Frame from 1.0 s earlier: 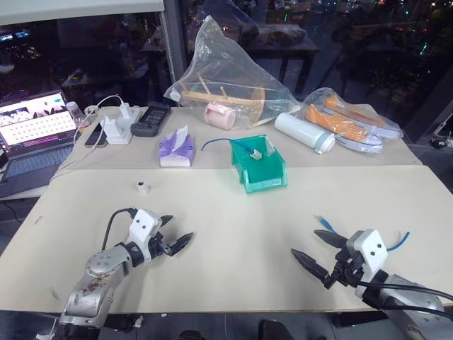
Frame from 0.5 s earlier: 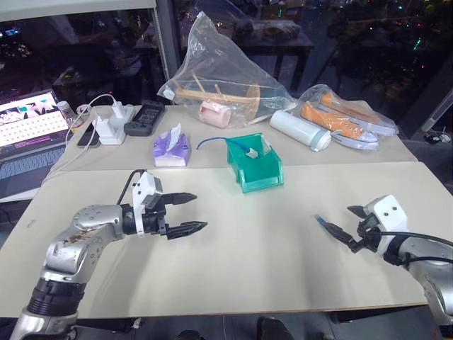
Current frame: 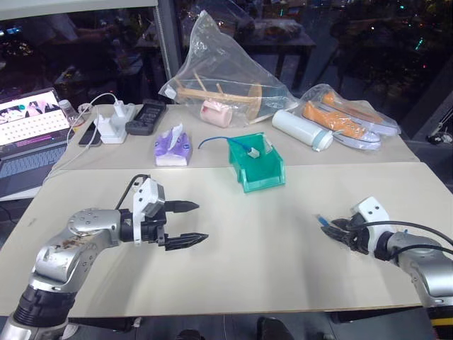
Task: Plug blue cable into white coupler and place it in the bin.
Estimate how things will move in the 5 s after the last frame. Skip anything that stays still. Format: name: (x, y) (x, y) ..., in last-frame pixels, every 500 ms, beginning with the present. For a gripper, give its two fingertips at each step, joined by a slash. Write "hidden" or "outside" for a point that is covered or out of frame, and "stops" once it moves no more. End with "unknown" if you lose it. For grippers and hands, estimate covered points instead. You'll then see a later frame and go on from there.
blue cable: (364, 239) (314, 233) (287, 230) (290, 228) (294, 226) (296, 210) (306, 209) (311, 205) (308, 194) (294, 172) (283, 174)
white coupler: (138, 187) (136, 188) (137, 188) (141, 187) (145, 186) (144, 186) (143, 186) (143, 186) (141, 187) (142, 186) (147, 184)
left gripper: (200, 206)/(209, 235) (216, 215)/(222, 246) (230, 223)/(235, 253) (243, 228)/(246, 249) (255, 234)/(258, 245) (267, 220)/(270, 225) (277, 218)/(279, 223) (284, 214)/(286, 220) (257, 211)/(266, 222) (159, 194)/(183, 200) (136, 190)/(161, 191)
right gripper: (320, 227)/(331, 222) (278, 240)/(282, 232) (256, 251)/(256, 236) (271, 244)/(278, 234) (285, 237)/(299, 233) (290, 228)/(293, 227) (286, 221)/(286, 210) (285, 212)/(284, 206) (281, 209)/(281, 204) (265, 203)/(265, 198) (256, 205)/(256, 200)

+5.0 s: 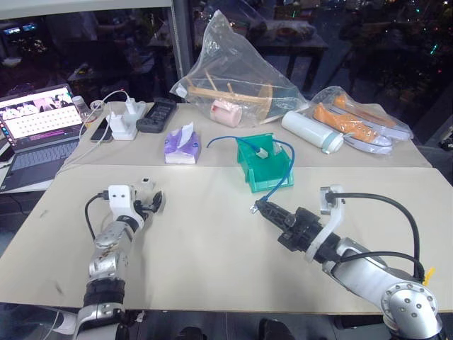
blue cable: (283, 174) (284, 174) (299, 174) (296, 188) (288, 194) (283, 198) (283, 198) (282, 196) (281, 199) (286, 195) (290, 179)
white coupler: (147, 184) (147, 185) (216, 210) (250, 231) (255, 231) (258, 232) (259, 232) (263, 233) (264, 237) (270, 233) (276, 214)
left gripper: (136, 190)/(161, 191) (141, 184)/(156, 185) (216, 208)/(221, 215) (251, 228)/(255, 237) (255, 228)/(260, 238) (257, 228)/(263, 238) (258, 228)/(265, 237) (260, 228)/(269, 238) (261, 233)/(270, 243) (251, 233)/(263, 246) (231, 222)/(248, 240)
right gripper: (256, 205)/(256, 200) (257, 206)/(257, 201) (270, 204)/(270, 200) (270, 215)/(270, 210) (264, 221)/(264, 216) (261, 223)/(261, 218) (263, 222)/(263, 217) (263, 225)/(265, 220) (263, 230)/(265, 225) (269, 225)/(271, 220) (275, 199)/(281, 193)

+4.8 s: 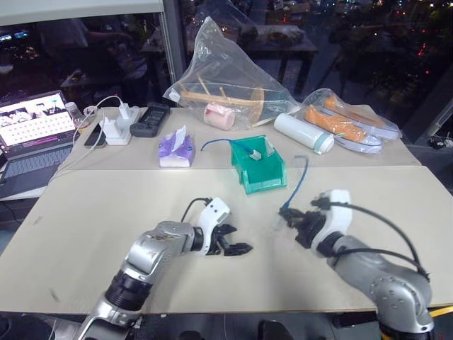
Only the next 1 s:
blue cable: (297, 187) (280, 167) (264, 148)
white coupler: (280, 224) (270, 200) (261, 176)
left gripper: (237, 229)/(253, 247) (222, 212)/(239, 229) (206, 196)/(225, 210)
right gripper: (280, 213)/(282, 208) (268, 178)/(279, 171) (256, 144)/(277, 134)

